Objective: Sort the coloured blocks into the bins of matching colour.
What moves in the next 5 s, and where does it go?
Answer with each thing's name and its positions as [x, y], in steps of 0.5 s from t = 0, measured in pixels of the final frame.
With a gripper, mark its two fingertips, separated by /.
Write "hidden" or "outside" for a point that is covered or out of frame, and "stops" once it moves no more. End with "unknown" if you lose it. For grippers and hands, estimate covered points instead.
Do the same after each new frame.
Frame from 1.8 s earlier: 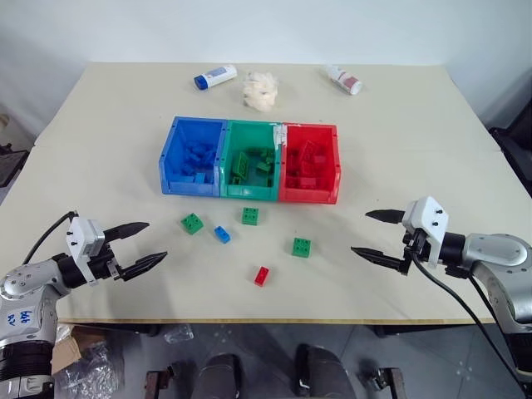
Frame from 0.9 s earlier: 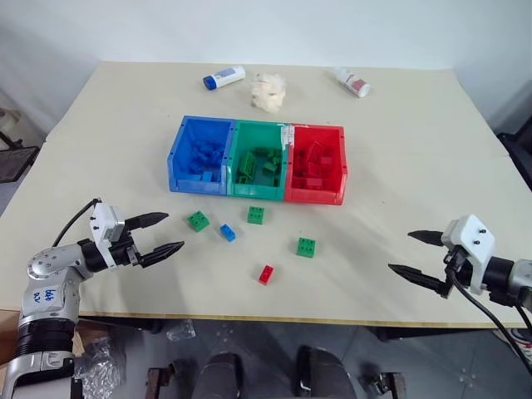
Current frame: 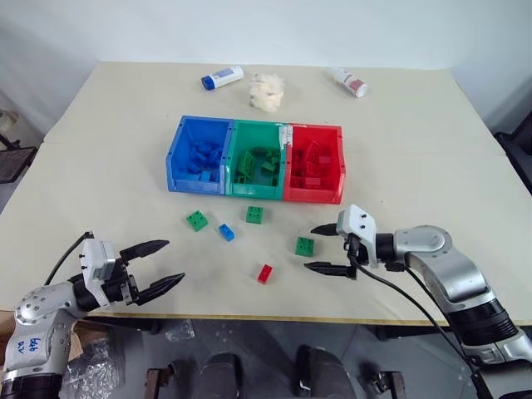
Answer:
green square block: [305, 247] [300, 246] [278, 215] [255, 183] [248, 170] stops
small red block: [264, 273] [263, 273] [259, 272] [256, 272] [257, 272] [258, 272] [263, 254] [270, 224] [292, 176] [301, 166] [298, 166]
green square block: [197, 220] [195, 220] [191, 221] [187, 222] stops
green square block: [254, 214] [253, 214] [249, 214] [244, 214] stops
left gripper: [170, 242]/[185, 273] [172, 243]/[189, 274] [177, 233]/[194, 264] [181, 224]/[199, 254] [184, 226]/[201, 256] [185, 239]/[197, 272] [186, 243]/[196, 278] [186, 241]/[198, 276] [191, 236]/[203, 270] [195, 229]/[206, 263] [165, 244]/[181, 277]
right gripper: [310, 231]/[303, 264] [297, 237]/[293, 253] [298, 215]/[290, 237] [300, 193]/[286, 222] [306, 205]/[291, 238] [283, 226]/[274, 262] [271, 225]/[265, 256] [267, 210]/[262, 230] [297, 184]/[288, 207] [326, 206]/[313, 240] [338, 215]/[328, 250]

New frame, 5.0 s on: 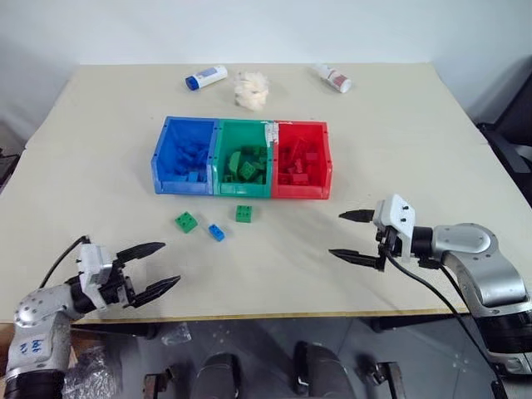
green square block: [247, 170] [251, 170] [257, 170] [262, 170] [261, 170] stops
small red block: [298, 166] [303, 166] [309, 167] stops
small blue block: [216, 233] [219, 231] [225, 230] [228, 228] [212, 194] [198, 170] [191, 167] stops
green square block: [186, 222] [190, 221] [195, 217] [199, 214] [197, 215] [194, 215] [190, 216] [190, 216] [191, 216] [200, 216] [229, 201]
green square block: [244, 214] [248, 213] [253, 212] [257, 212] [256, 212] [254, 212] stops
left gripper: [165, 244]/[181, 277] [147, 249]/[172, 278] [189, 228]/[212, 254] [226, 214]/[242, 231] [211, 185]/[226, 197] [194, 151]/[222, 168] [163, 190]/[189, 213] [147, 215]/[171, 239] [161, 213]/[182, 234] [197, 207]/[211, 223] [221, 195]/[232, 211]
right gripper: [338, 215]/[328, 250] [316, 210]/[310, 244] [321, 214]/[312, 249] [325, 218]/[314, 253] [325, 202]/[310, 235] [326, 179]/[306, 208] [318, 189]/[305, 222] [312, 198]/[303, 233] [311, 201]/[302, 235] [316, 201]/[305, 234] [324, 200]/[310, 232]

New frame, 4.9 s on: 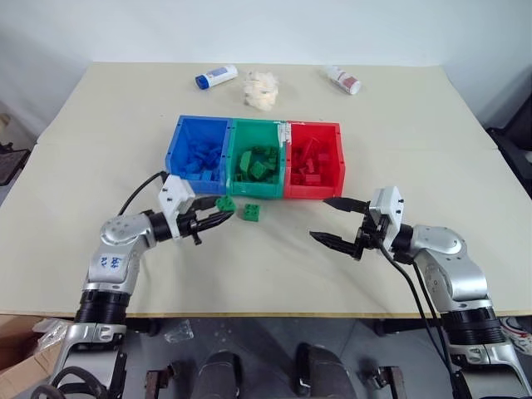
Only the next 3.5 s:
green square block: [225, 204] [246, 187] [263, 174] [262, 174] [264, 174] [270, 174] stops
green square block: [251, 213] [250, 213] [249, 213] [248, 213] [249, 213] [256, 213] [260, 204] [257, 157]
left gripper: [223, 197]/[234, 211] [213, 186]/[228, 209] [189, 193]/[209, 221] [202, 203]/[222, 230] [221, 208]/[240, 234] [254, 201]/[272, 223] [260, 189]/[275, 206] [255, 128]/[283, 153]
right gripper: [322, 200]/[309, 232] [328, 198]/[312, 230] [329, 197]/[313, 229] [325, 197]/[311, 230] [324, 198]/[311, 232] [332, 201]/[316, 233] [336, 201]/[319, 232] [338, 199]/[319, 231]

